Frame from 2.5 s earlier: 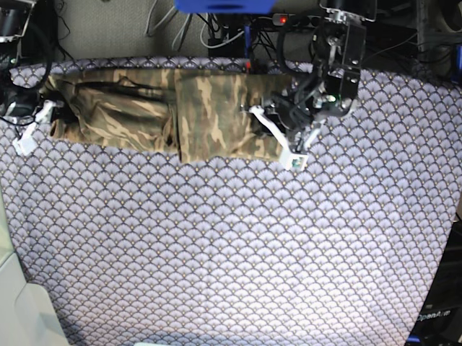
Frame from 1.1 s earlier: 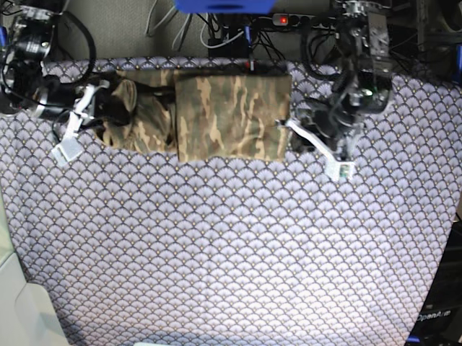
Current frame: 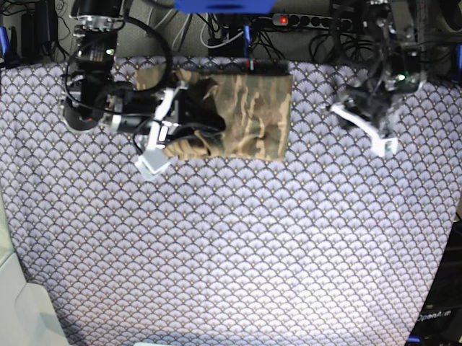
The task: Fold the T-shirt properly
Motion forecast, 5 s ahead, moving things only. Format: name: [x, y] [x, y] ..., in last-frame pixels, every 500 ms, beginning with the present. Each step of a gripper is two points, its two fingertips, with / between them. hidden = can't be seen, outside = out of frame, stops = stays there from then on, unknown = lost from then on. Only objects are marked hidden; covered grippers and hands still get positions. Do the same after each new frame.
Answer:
robot's left gripper: [375, 132]/[367, 134] [394, 112]/[387, 114] [394, 109]/[387, 111] [393, 110]/[386, 112] [393, 108]/[386, 111] [392, 110]/[385, 113] [392, 109]/[385, 111] [392, 109]/[385, 111] [392, 110]/[385, 112] stops
robot's right gripper: [241, 133]/[238, 136] [270, 141]/[268, 143] [267, 158]/[264, 160] [273, 150]/[265, 157] [294, 154]/[282, 173] [256, 131]/[243, 150] [269, 137]/[257, 160] [274, 140]/[262, 161] [274, 140]/[263, 163] [282, 133]/[277, 142] [282, 145]/[280, 149]

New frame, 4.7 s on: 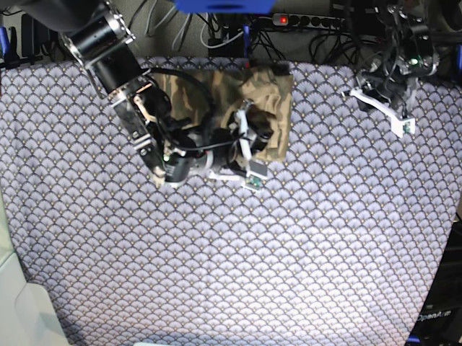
robot's right gripper: [284, 133]/[279, 142] [283, 149]/[281, 153] [282, 151]/[281, 153] [286, 154]/[285, 155] [287, 160]/[286, 162] [282, 152]/[273, 166] [280, 143]/[271, 158] [275, 139]/[267, 154] [272, 139]/[271, 141] [289, 151]/[289, 152] [287, 149]/[286, 150]

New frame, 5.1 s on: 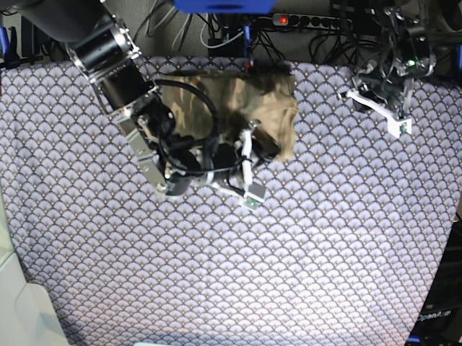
robot's left gripper: [388, 112]/[381, 115] [388, 112]/[380, 115] [387, 112]/[380, 115] [386, 116]/[379, 119] [385, 113]/[379, 116] [386, 106]/[379, 108] [386, 108]/[379, 110] [385, 110]/[381, 112] [340, 95]/[340, 95] [313, 103]/[312, 103] [308, 97]/[307, 96]
robot's right gripper: [289, 153]/[288, 154] [291, 150]/[286, 158] [316, 168]/[310, 182] [200, 140]/[196, 145] [211, 129]/[208, 132] [220, 134]/[217, 137] [216, 102]/[213, 106] [222, 106]/[219, 110] [176, 121]/[175, 122] [166, 118]/[165, 119] [166, 118]/[165, 119]

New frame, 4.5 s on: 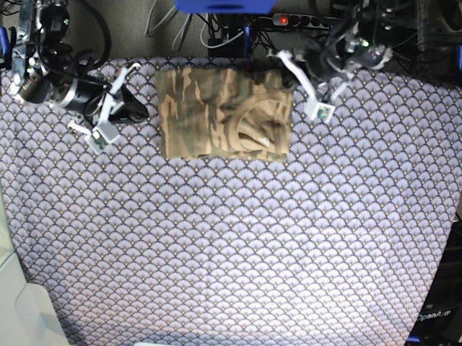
camouflage T-shirt: [225, 113] [225, 113] [224, 114] [223, 120] [216, 128] [214, 133] [212, 140] [212, 143] [215, 142] stops
robot's left gripper: [313, 103]/[312, 103] [308, 97]/[307, 96] [303, 106]/[303, 106] [314, 131]/[314, 131] [298, 162]/[298, 162] [293, 176]/[293, 176] [266, 202]/[266, 202] [257, 209]/[257, 209] [307, 229]/[307, 229] [392, 148]/[392, 148] [428, 117]/[428, 117]
robot's right gripper: [166, 118]/[165, 119] [166, 118]/[165, 119] [166, 117]/[165, 118] [158, 117]/[157, 118] [140, 136]/[139, 137] [150, 148]/[149, 149] [176, 120]/[175, 121] [181, 103]/[180, 104] [193, 93]/[192, 94] [174, 104]/[173, 105] [205, 94]/[204, 95]

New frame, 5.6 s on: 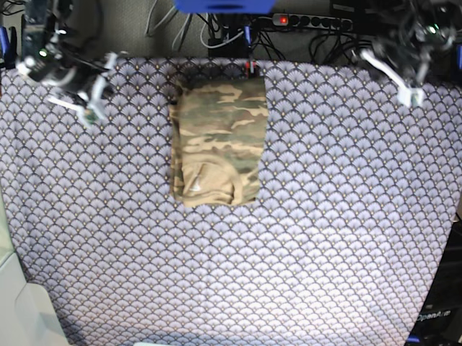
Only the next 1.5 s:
robot's left gripper: [400, 81]/[400, 81] [344, 15]/[344, 15] outside [315, 29]/[315, 29]
robot's right gripper: [132, 94]/[130, 95] [69, 44]/[68, 44] [96, 5]/[95, 5] outside

